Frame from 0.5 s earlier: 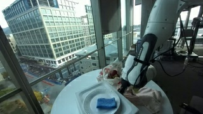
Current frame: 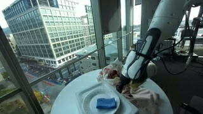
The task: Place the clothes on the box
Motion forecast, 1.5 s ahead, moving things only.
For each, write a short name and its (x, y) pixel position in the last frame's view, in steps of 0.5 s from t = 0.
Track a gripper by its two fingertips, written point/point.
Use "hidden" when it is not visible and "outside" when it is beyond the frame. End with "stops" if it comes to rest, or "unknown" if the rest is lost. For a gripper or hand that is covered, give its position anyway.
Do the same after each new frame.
gripper: (120, 93)/(118, 94) (132, 90)/(125, 93) (146, 93)/(138, 100) (147, 94)/(139, 101)

